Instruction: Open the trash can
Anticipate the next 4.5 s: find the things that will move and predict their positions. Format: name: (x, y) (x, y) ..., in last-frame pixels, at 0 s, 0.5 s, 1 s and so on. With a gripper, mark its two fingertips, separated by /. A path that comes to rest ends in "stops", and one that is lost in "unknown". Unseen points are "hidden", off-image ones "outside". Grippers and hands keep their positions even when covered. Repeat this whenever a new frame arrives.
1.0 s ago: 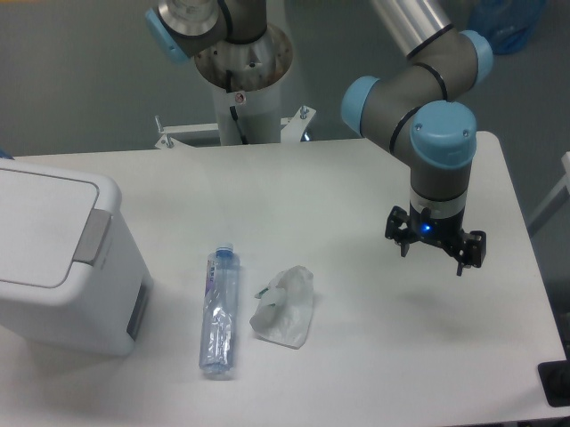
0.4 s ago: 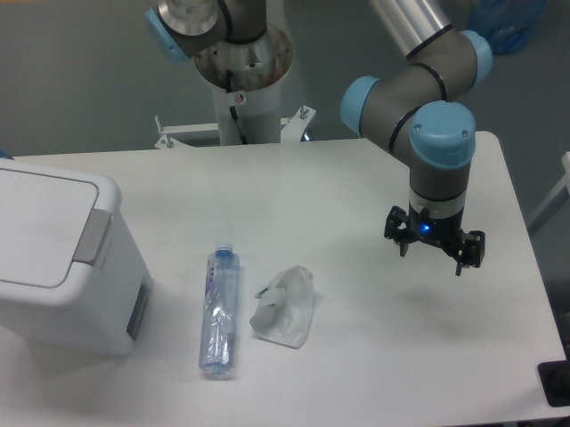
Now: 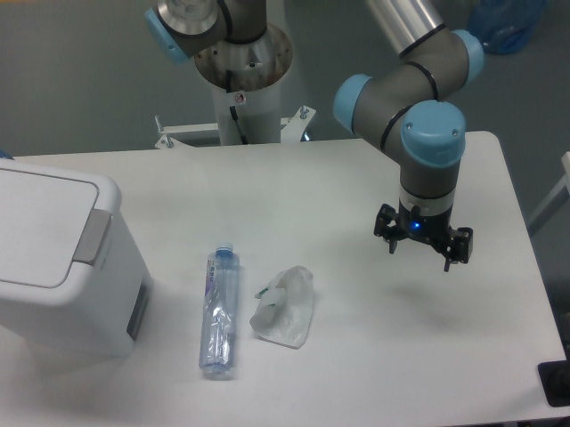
gripper: (445, 265)/(396, 248) (417, 272)/(366, 257) (355, 280)/(296, 265) (273, 282)/(211, 255) (204, 272)/(141, 240) (161, 270)/(101, 236) (151, 271)/(93, 236) (153, 276)/(95, 241) (155, 278)/(97, 244) (199, 282)/(137, 249)

